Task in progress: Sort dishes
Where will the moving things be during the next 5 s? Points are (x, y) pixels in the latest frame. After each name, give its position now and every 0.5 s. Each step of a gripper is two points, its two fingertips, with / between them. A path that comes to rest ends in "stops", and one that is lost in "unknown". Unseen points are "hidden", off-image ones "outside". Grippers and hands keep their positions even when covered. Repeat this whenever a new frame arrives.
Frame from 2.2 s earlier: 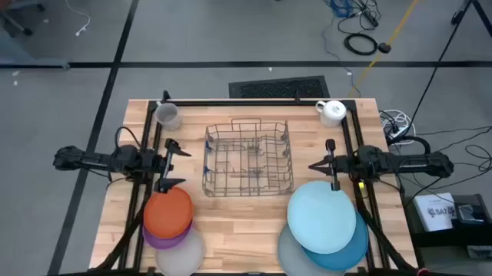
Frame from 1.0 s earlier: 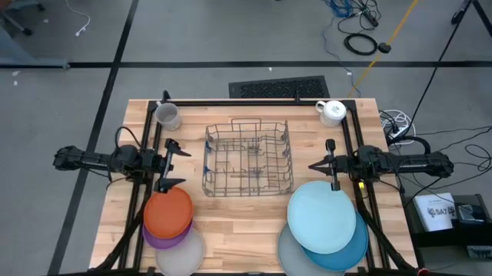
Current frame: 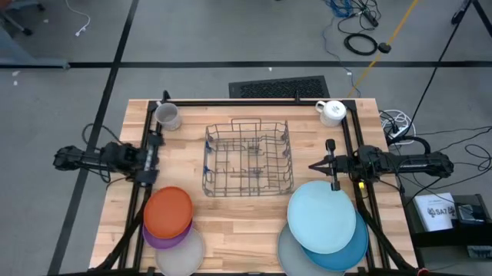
robot's left gripper: (163, 144)/(157, 170) (156, 143)/(148, 169) (175, 132)/(168, 152) (193, 141)/(188, 162) (215, 150)/(214, 162) (246, 169)/(246, 171) (273, 183)/(267, 196) (290, 200)/(282, 211) (295, 209)/(284, 216) (293, 215)/(283, 217) (295, 216)/(286, 218)

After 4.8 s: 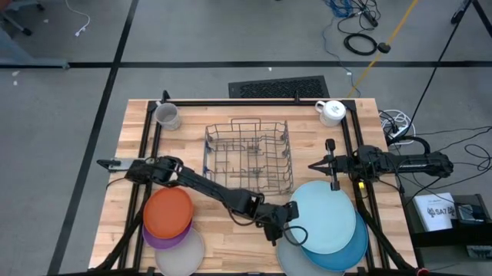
light blue plate: (321, 217) (321, 217) (321, 217) (323, 215) (324, 212) (325, 212) (314, 218) (310, 194) (262, 116) (238, 105) (223, 114)
robot's left gripper: (295, 216)/(286, 218) (296, 214)/(288, 216) (298, 214)/(290, 216) (295, 214)/(294, 214) (295, 211)/(295, 211) (292, 212)/(292, 212) (281, 220)/(281, 220) (270, 211)/(270, 211) (233, 142)/(233, 142) (220, 140)/(220, 140) (212, 145)/(212, 145)
robot's right gripper: (308, 168)/(308, 167) (308, 168)/(308, 167) (308, 168)/(308, 167) (308, 168)/(308, 167) (308, 168)/(308, 167) (308, 168)/(308, 167) (312, 160)/(312, 159) stops

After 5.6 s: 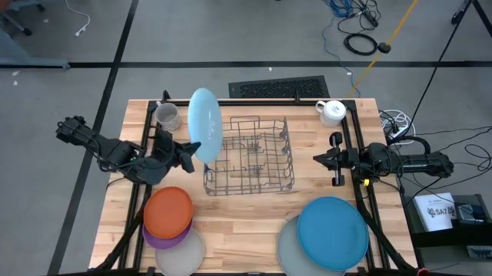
light blue plate: (205, 125) (214, 128) (222, 131) (233, 135) (245, 139) (244, 140) (242, 141) (241, 143) (242, 145) (246, 149) (250, 147)
robot's left gripper: (201, 142)/(201, 142) (204, 144)/(204, 144) (217, 149)/(217, 149) (237, 151)/(237, 151) (242, 152)/(242, 152) (238, 149)/(238, 149) (235, 150)/(235, 150) (235, 150)/(235, 150) (236, 152)/(237, 152) (241, 150)/(242, 150) (246, 146)/(248, 146)

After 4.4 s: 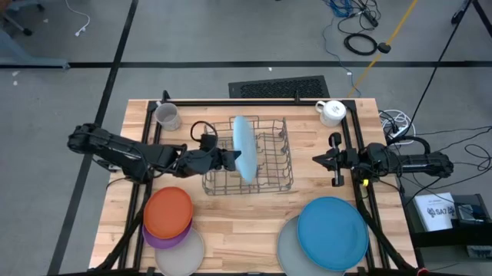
light blue plate: (244, 150) (250, 147) (250, 147) (237, 150) (230, 154) (228, 155) (228, 155) (232, 154) (235, 153) (241, 150) (238, 153)
robot's left gripper: (240, 151)/(241, 151) (246, 147)/(247, 147) (248, 143)/(251, 145) (255, 148)/(258, 154) (252, 150)/(255, 157) (194, 146)/(202, 150) (184, 159)/(184, 159) (192, 157)/(192, 157) (204, 151)/(204, 151) (214, 145)/(214, 145) (212, 139)/(212, 139)

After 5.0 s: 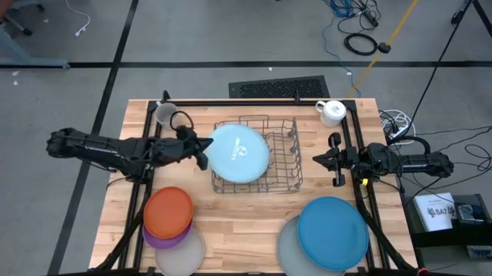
light blue plate: (238, 153) (238, 153) (238, 152) (241, 151) (244, 150) (250, 148) (258, 145) (264, 144) stops
robot's left gripper: (212, 139)/(212, 139) (199, 151)/(199, 152) (210, 152)/(210, 152) (219, 146)/(219, 146) (228, 137)/(228, 137) (242, 136)/(242, 136) (257, 134)/(257, 134) (266, 136)/(266, 136) (263, 136)/(264, 138) (251, 139)/(252, 144) (253, 162)/(253, 168)

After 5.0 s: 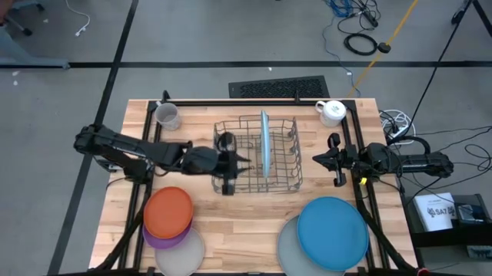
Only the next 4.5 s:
robot's left gripper: (253, 162)/(253, 168) (283, 202)/(281, 208) (303, 224)/(297, 233) (302, 237)/(295, 242) (301, 235)/(294, 239) (302, 234)/(295, 238) (304, 227)/(297, 232) (303, 231)/(296, 236) (305, 238)/(299, 241) (304, 240)/(300, 242)

